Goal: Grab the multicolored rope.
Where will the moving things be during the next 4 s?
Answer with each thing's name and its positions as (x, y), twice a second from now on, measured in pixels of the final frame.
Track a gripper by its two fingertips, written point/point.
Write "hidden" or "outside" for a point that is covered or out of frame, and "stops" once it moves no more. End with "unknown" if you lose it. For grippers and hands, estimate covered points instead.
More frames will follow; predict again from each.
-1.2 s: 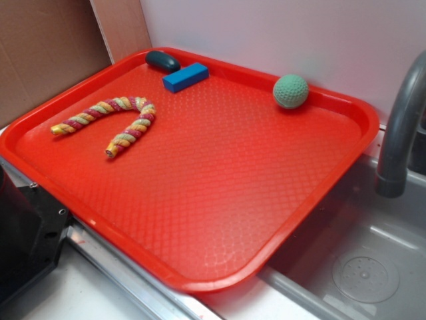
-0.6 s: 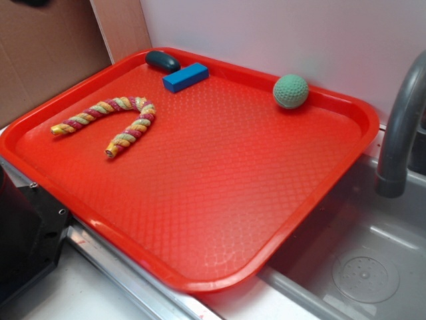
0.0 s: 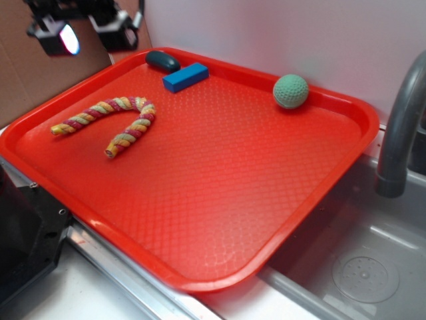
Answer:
multicolored twisted rope: (113, 121) (113, 121) (110, 120) (104, 121) (101, 105) (100, 58) (100, 12) (87, 15) (78, 18)
robot's right gripper: (74, 55)/(121, 51) (111, 97)/(155, 89) (137, 118)/(174, 111) (142, 119)/(161, 116) (132, 104)/(151, 103) (106, 23)/(123, 28) outside outside outside

